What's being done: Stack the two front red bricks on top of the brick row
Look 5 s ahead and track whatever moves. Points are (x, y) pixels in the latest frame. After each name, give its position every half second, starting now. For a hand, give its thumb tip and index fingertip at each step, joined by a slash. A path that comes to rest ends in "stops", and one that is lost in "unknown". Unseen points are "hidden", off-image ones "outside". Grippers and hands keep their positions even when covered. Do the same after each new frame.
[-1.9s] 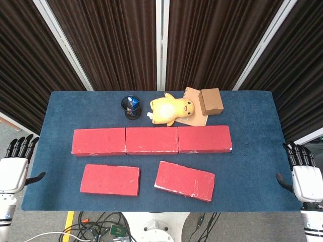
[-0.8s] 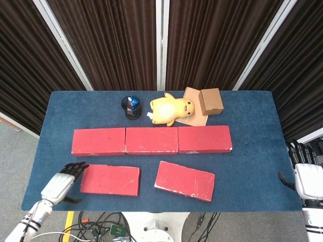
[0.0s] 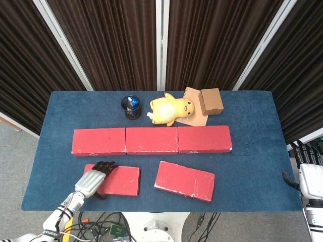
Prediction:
red brick: (110, 180) (110, 178) (111, 178) (111, 175) (110, 165) (112, 148) (114, 140) (115, 137) stops
left robot hand: (107, 197)/(118, 165) (108, 194)/(120, 162) (107, 194)/(121, 162) (108, 191)/(119, 159) (108, 181)/(117, 148) (110, 163)/(120, 131) (113, 154)/(122, 124) (114, 150)/(123, 121) stops
right robot hand: (283, 172)/(291, 143) (287, 171)/(296, 142) (288, 171)/(299, 142) (289, 171)/(299, 142) (288, 171)/(298, 142) (285, 171)/(292, 142) (278, 171)/(283, 141) (275, 170)/(279, 140) stops

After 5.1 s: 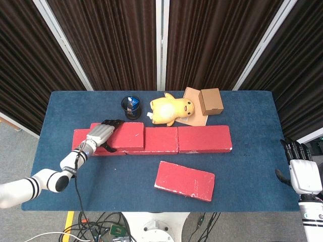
left robot hand: (117, 150)/(125, 122) (117, 152)/(125, 123) (117, 152)/(125, 123) (117, 152)/(126, 123) (114, 152)/(122, 121) (107, 147)/(114, 115) (79, 154)/(82, 119) (52, 168)/(51, 131) (44, 176)/(42, 139) (44, 179)/(42, 143) (46, 180)/(45, 144)
right robot hand: (276, 169)/(281, 140) (277, 169)/(281, 140) (277, 170)/(282, 140) (277, 170)/(283, 140) (276, 170)/(282, 141) (272, 171)/(277, 141) (251, 182)/(252, 149) (218, 196)/(213, 159) (199, 201)/(192, 164) (194, 201)/(188, 166) (201, 200)/(194, 166)

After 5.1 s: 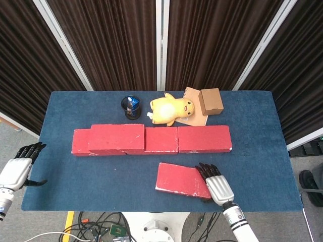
red brick: (185, 180) (186, 180) (186, 180) (186, 180) (186, 180) (187, 178) (190, 174) (194, 155) (191, 139) (184, 135) (177, 136)
left robot hand: (47, 180)/(46, 145) (47, 179)/(45, 143) (46, 179)/(44, 143) (45, 179)/(43, 144) (44, 179)/(43, 143) (45, 178)/(43, 142) (45, 178)/(43, 142) (46, 176)/(44, 139) (46, 175)/(42, 137) (45, 175)/(41, 138) (44, 177)/(40, 140)
right robot hand: (203, 200)/(195, 166) (209, 197)/(199, 162) (195, 197)/(184, 165) (188, 196)/(176, 165) (187, 196)/(176, 164) (188, 195)/(178, 162) (191, 191)/(181, 157) (197, 172)/(185, 138) (193, 155)/(181, 123) (186, 150)/(174, 119) (178, 149)/(168, 119)

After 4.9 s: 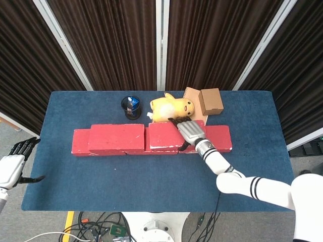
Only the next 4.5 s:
left robot hand: (44, 176)/(40, 140) (44, 177)/(40, 141) (44, 178)/(40, 141) (44, 178)/(40, 142) (43, 178)/(39, 142) (43, 178)/(39, 142) (43, 178)/(39, 142) (42, 178)/(38, 142) (42, 176)/(37, 139) (36, 176)/(28, 140)
right robot hand: (179, 149)/(169, 119) (176, 151)/(167, 120) (175, 151)/(166, 121) (174, 151)/(165, 121) (173, 151)/(165, 121) (172, 151)/(164, 121) (171, 151)/(164, 122) (172, 152)/(165, 121) (195, 152)/(186, 118) (246, 176)/(243, 141)

